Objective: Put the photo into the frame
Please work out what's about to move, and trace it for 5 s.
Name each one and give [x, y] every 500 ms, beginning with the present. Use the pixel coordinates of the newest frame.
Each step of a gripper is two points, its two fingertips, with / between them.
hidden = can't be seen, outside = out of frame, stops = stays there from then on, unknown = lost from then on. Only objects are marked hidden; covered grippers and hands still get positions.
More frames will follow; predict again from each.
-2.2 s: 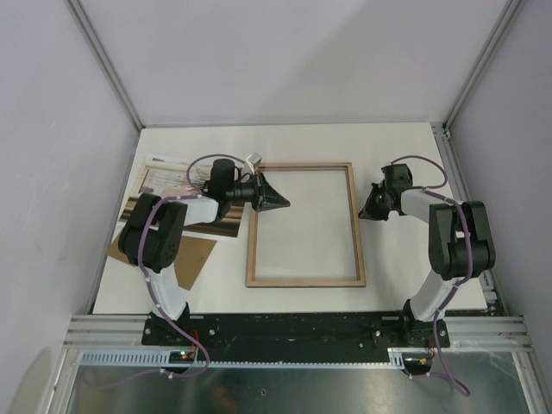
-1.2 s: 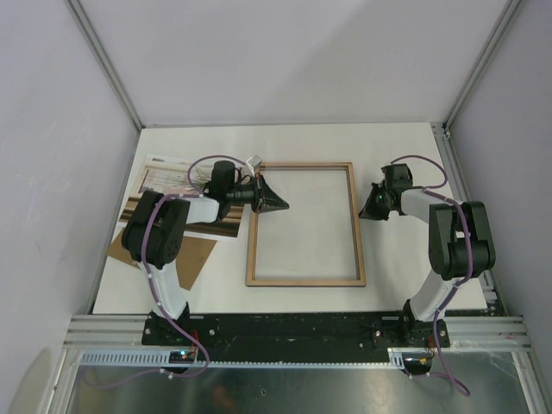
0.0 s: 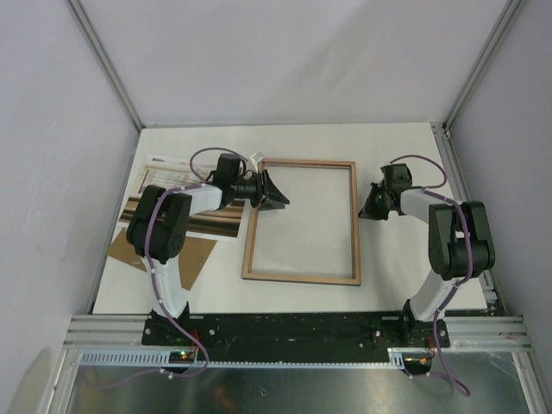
robot's left gripper: [285, 206]/[290, 203] [282, 210]/[290, 204] [279, 212]/[288, 205] [277, 212]/[288, 205] [271, 214]/[285, 207] [264, 215]/[281, 208] [257, 212]/[277, 207] [252, 213]/[273, 209] [245, 206]/[264, 203] [235, 230]/[245, 228] [240, 229]/[247, 227]

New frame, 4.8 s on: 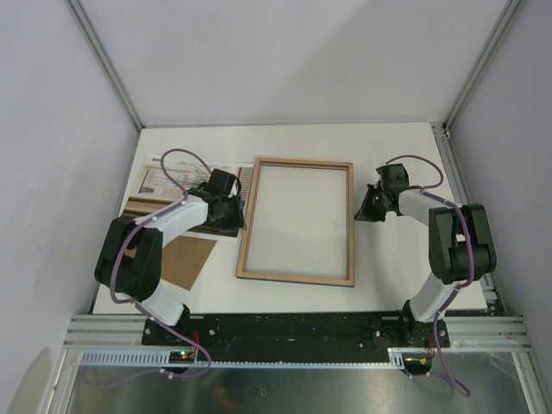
wooden picture frame: [299, 222] [303, 221] [320, 213] [343, 216] [354, 226] [355, 231] stops
robot's left gripper: [238, 229]/[246, 228] [248, 227]/[252, 226] [266, 220]/[269, 220] [291, 219]/[293, 218] [299, 233]/[304, 232] [300, 244]/[305, 243] [295, 239]/[307, 237] [245, 182]/[263, 180] [237, 191]/[252, 194] [238, 193]/[250, 197] [237, 190]/[247, 194]
robot's right gripper: [356, 218]/[356, 218] [358, 215]/[358, 215] [368, 205]/[368, 205] [378, 206]/[378, 206] [379, 210]/[379, 210] [373, 212]/[373, 212] [370, 213]/[370, 213] [361, 212]/[361, 212] [364, 211]/[364, 211] [367, 211]/[368, 212] [370, 212]/[371, 212]

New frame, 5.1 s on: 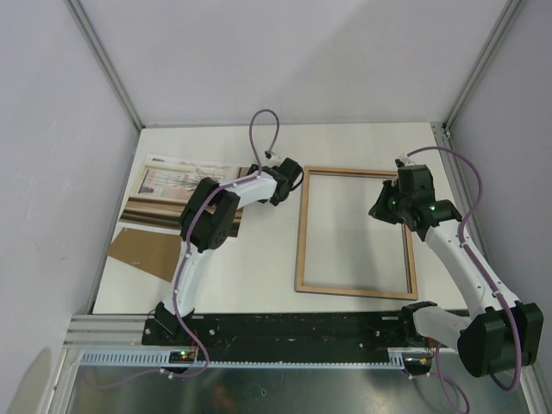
photo print: [188, 197] [185, 197] [189, 193] [194, 198] [196, 198] [197, 198] [197, 198] [197, 198] [197, 198] [218, 179] [307, 141]
robot's left gripper: [236, 190]/[246, 194] [239, 192]/[240, 193] [243, 183]/[243, 183] [265, 152]/[265, 152] [205, 178]/[217, 177] [193, 186]/[204, 179] [190, 188]/[200, 180] [192, 199]/[201, 191] [194, 198]/[203, 190] [188, 177]/[198, 168] [199, 164]/[209, 155]
robot's right gripper: [371, 212]/[371, 212] [372, 215]/[372, 215] [370, 214]/[371, 214] [363, 207]/[364, 207] [315, 206]/[323, 209] [265, 196]/[276, 200] [250, 187]/[262, 193] [241, 181]/[252, 188] [239, 186]/[242, 188] [249, 174]/[249, 174] [339, 112]/[339, 112]

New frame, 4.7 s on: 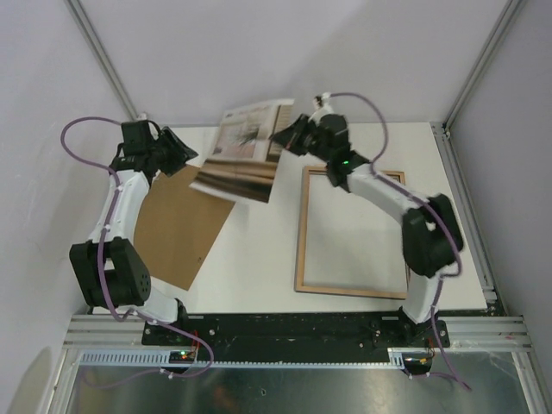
wooden picture frame: [355, 233] [355, 233] [355, 233] [355, 233] [353, 232] [326, 228] [309, 224] stops
photo print: [245, 153] [364, 131] [393, 148] [384, 142] [378, 142] [353, 140] [307, 173] [298, 211] [294, 230] [293, 234] [292, 235]
robot's left gripper: [187, 163]/[197, 154] [218, 165]/[228, 157] [279, 203]/[293, 202] [293, 204]/[307, 206] [297, 209]/[305, 210] [279, 206]/[283, 206] [250, 211]/[261, 209] [220, 201]/[236, 193] [225, 223]/[241, 212] [221, 228]/[238, 216] [233, 230]/[250, 221]
robot's right gripper: [272, 137]/[272, 137] [390, 114]/[390, 114] [404, 139]/[404, 139] [408, 141]/[408, 141] [411, 140]/[411, 140] [401, 136]/[401, 136] [319, 169]/[319, 169] [278, 230]/[278, 230] [272, 263]/[282, 248] [285, 240]/[305, 224] [331, 228]/[352, 233]

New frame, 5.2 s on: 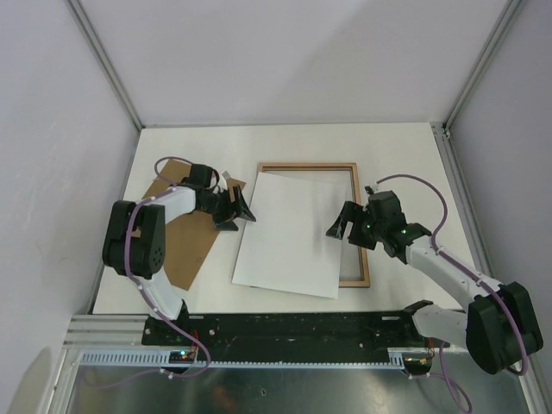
photo print: [292, 235] [293, 235] [294, 234] [296, 233] [296, 231] [301, 229] [296, 227] [302, 226] stops
robot's left gripper: [239, 228]/[255, 220] [245, 229]/[256, 224] [249, 229]/[254, 227] [252, 227]/[252, 227] [251, 216]/[251, 216] [258, 215]/[258, 215] [250, 211]/[250, 211] [257, 209]/[257, 209] [253, 210]/[253, 210] stops
robot's right gripper: [328, 233]/[348, 240] [328, 238]/[347, 247] [325, 247]/[345, 256] [323, 250]/[342, 260] [337, 223]/[357, 233] [353, 221]/[374, 233] [353, 224]/[373, 236] [355, 222]/[375, 235] [355, 222]/[373, 235] [345, 229]/[365, 238] [333, 259]/[355, 267]

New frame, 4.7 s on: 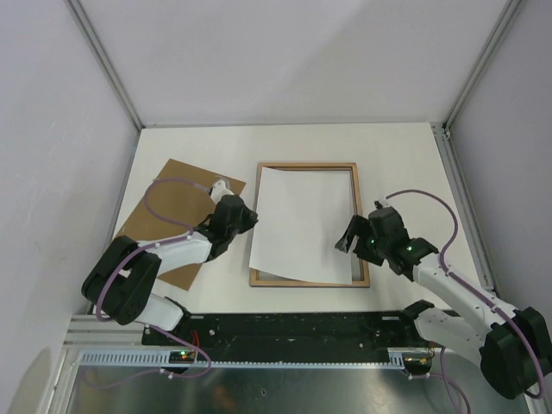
wooden picture frame: [309, 224] [309, 224] [309, 224] [309, 224] [309, 224] [310, 223] [310, 222] [310, 222] [310, 222] [315, 221] [336, 221]
photo print: [304, 226] [304, 226] [304, 226] [304, 225] [305, 223] [308, 220] [310, 220] [310, 220] [310, 220] [315, 220] [336, 221]
robot's left gripper: [256, 214]/[256, 214] [255, 214]/[255, 214] [256, 214]/[256, 214] [256, 218]/[256, 218] [258, 216]/[258, 216] [261, 216]/[261, 216] [265, 215]/[265, 215] [263, 216]/[265, 214] [246, 210]/[249, 208] [255, 212]/[255, 212] [283, 210]/[283, 210]
robot's right gripper: [337, 246]/[358, 254] [332, 264]/[354, 272] [330, 262]/[352, 270] [333, 251]/[352, 261] [333, 245]/[352, 256] [339, 231]/[359, 241] [352, 229]/[373, 240] [356, 229]/[376, 240] [357, 229]/[377, 240] [359, 228]/[378, 238] [365, 227]/[384, 237]

